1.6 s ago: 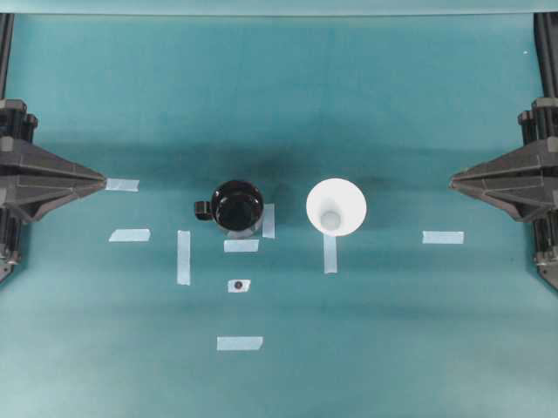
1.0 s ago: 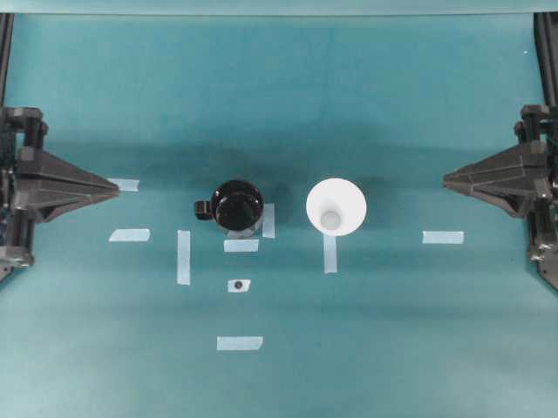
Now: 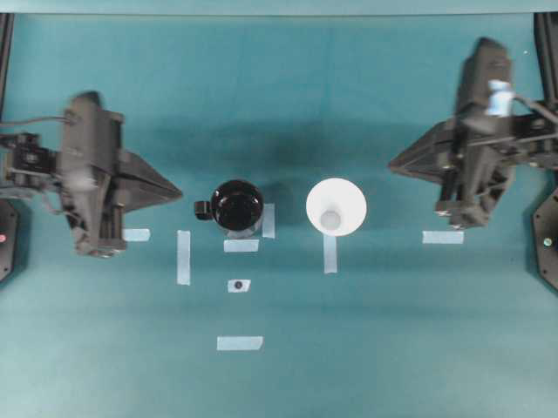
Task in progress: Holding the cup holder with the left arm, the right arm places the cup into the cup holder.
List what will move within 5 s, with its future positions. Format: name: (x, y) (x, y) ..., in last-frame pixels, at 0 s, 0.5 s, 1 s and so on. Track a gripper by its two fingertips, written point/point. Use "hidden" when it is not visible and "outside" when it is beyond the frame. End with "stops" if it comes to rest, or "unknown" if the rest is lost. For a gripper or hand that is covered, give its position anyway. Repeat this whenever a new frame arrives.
robot's left gripper: (180, 192)/(180, 194) (183, 197)/(183, 198) (196, 205)/(196, 207) (197, 209)/(197, 211) (202, 203)/(202, 204) (204, 203)/(204, 205) (208, 191)/(207, 209) (212, 178)/(209, 235) (220, 185)/(218, 239) (209, 185)/(209, 238) (211, 180)/(212, 233)
robot's right gripper: (395, 165)/(395, 165) (369, 170)/(369, 170) (359, 174)/(359, 174) (355, 176)/(355, 175) (348, 183)/(353, 163) (342, 203)/(356, 149) (342, 205)/(356, 152) (342, 205)/(356, 152) (338, 203)/(352, 151) stops

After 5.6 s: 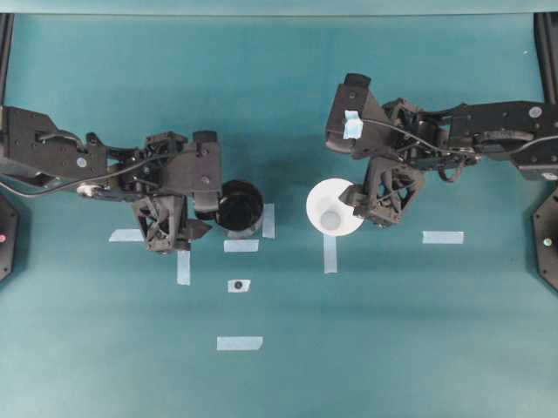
black cup holder: (236, 208) (236, 208) (236, 208) (236, 208) (237, 205) (238, 202) (251, 196) (263, 189) (277, 201) (289, 199) (296, 199)
white paper cup: (336, 207) (336, 207) (336, 207) (336, 207) (338, 206) (341, 205) (350, 193) (358, 181) (370, 163) (350, 159) (318, 166)
robot's left gripper: (213, 178)/(215, 230) (213, 178)/(214, 231) (213, 178)/(214, 230) (213, 185)/(214, 224) (213, 199)/(214, 210) (214, 197)/(215, 208) (226, 190)/(226, 201) (240, 185)/(240, 197) (254, 197)/(254, 209) (265, 195)/(265, 207) (273, 193)/(273, 206)
robot's right gripper: (340, 205)/(354, 153) (339, 208)/(354, 156) (340, 207)/(355, 157) (337, 203)/(350, 161) (340, 184)/(341, 181) (341, 182)/(342, 180) (352, 176)/(353, 175) (362, 156)/(363, 154) (373, 133)/(374, 131) (353, 132)/(354, 130) (323, 138)/(324, 136)

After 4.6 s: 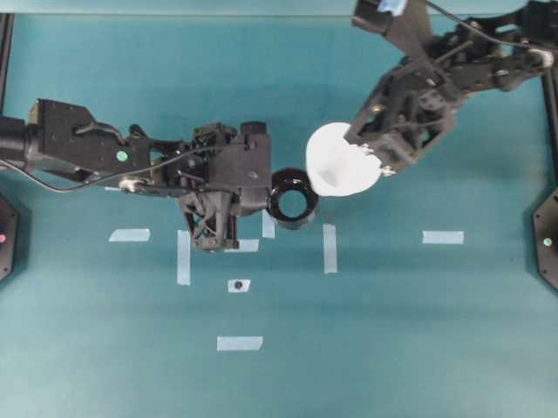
white paper cup: (344, 160) (312, 167) (308, 178) (306, 186) (307, 189) (305, 192) (304, 194) (304, 193) (303, 192) (305, 192) (302, 195)
robot's right gripper: (346, 132)/(347, 130) (318, 140)/(319, 139) (309, 159)/(310, 158) (310, 161)/(310, 160) (310, 164)/(311, 163) (308, 169)/(309, 168) (306, 171)/(307, 170) (302, 176)/(308, 165) (293, 194)/(314, 151) (309, 184)/(330, 139) (351, 172)/(370, 125)

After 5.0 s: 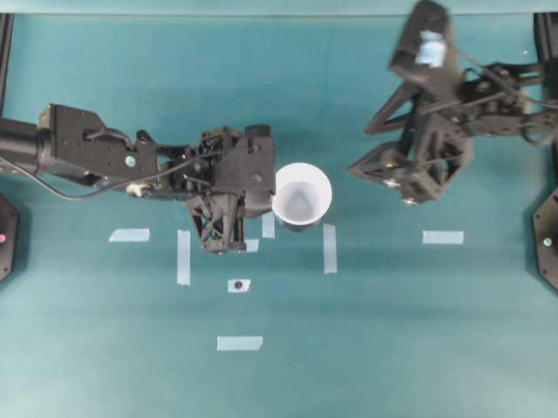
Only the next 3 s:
black cup holder: (296, 202) (297, 211) (295, 217) stops
white paper cup: (302, 195) (302, 205) (298, 211) stops
robot's left gripper: (274, 197)/(274, 209) (275, 203)/(275, 214) (272, 211)/(272, 223) (272, 210)/(271, 221) (271, 210)/(270, 222) (270, 190)/(269, 243) (269, 191)/(268, 243)
robot's right gripper: (350, 172)/(369, 125) (366, 180)/(384, 134) (367, 182)/(385, 136) stops

